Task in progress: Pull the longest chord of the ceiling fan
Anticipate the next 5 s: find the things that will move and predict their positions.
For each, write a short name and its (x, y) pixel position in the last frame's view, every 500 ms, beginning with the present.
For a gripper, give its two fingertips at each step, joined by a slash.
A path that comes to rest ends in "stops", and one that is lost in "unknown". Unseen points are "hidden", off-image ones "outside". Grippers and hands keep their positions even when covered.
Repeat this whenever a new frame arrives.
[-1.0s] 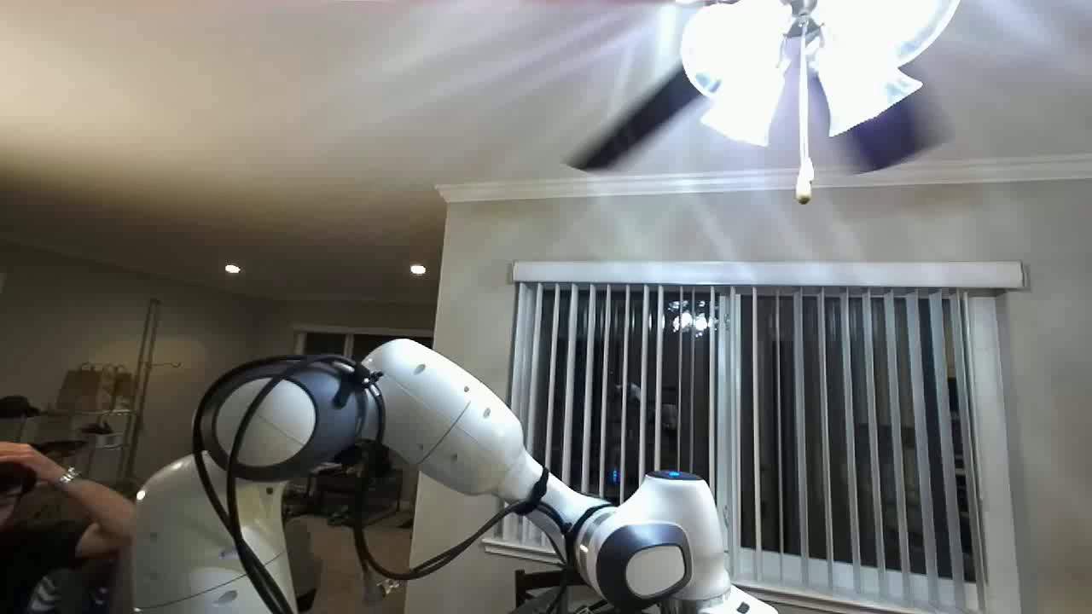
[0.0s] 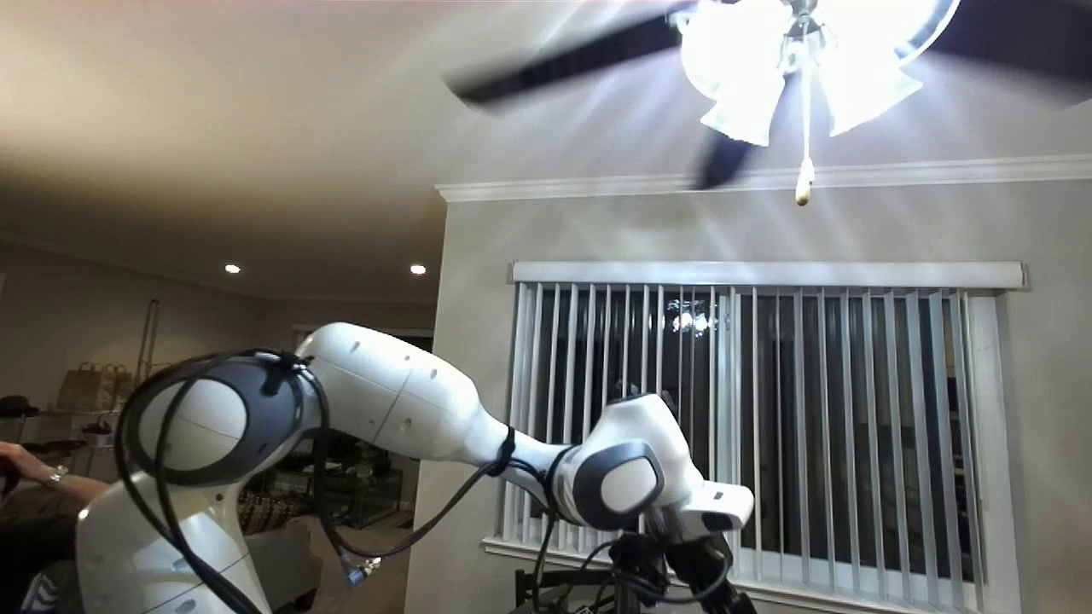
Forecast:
gripper: outside (762, 497)/(729, 481) (772, 375)/(745, 372) (771, 364)/(746, 363) (773, 303)/(748, 309) (786, 251)/(765, 266) (787, 210)/(769, 229) (790, 208)/(771, 228) (770, 188)/(754, 212) (752, 180)/(741, 205) (785, 173)/(774, 199)

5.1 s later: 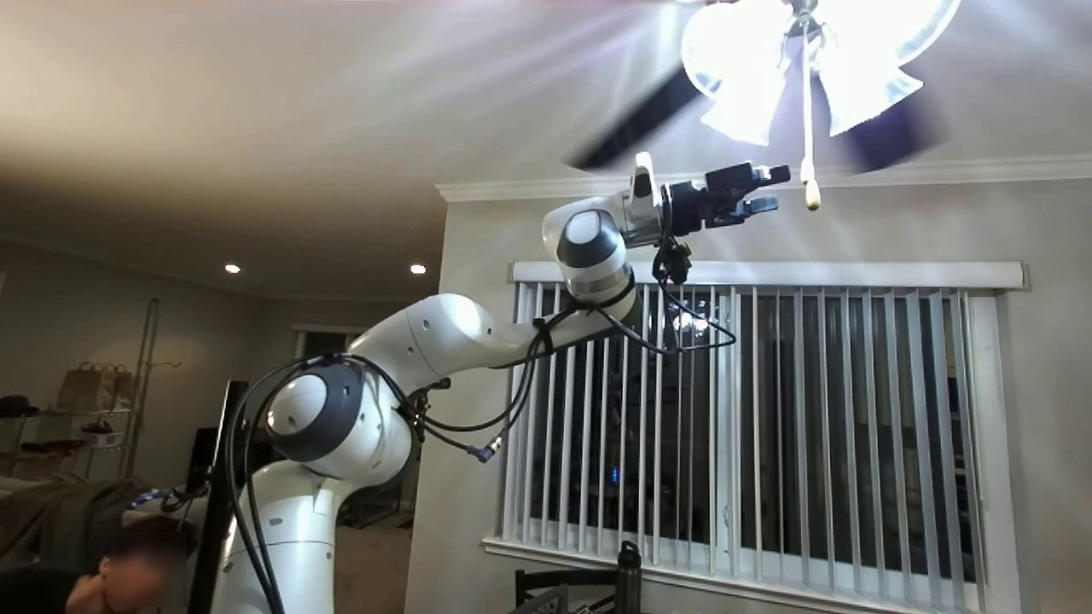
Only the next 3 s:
gripper: (790, 174)/(779, 200) (821, 172)/(807, 197) (835, 168)/(827, 180) (827, 172)/(824, 178) (819, 188)/(816, 196) (819, 183)/(812, 202) (824, 181)/(807, 220)

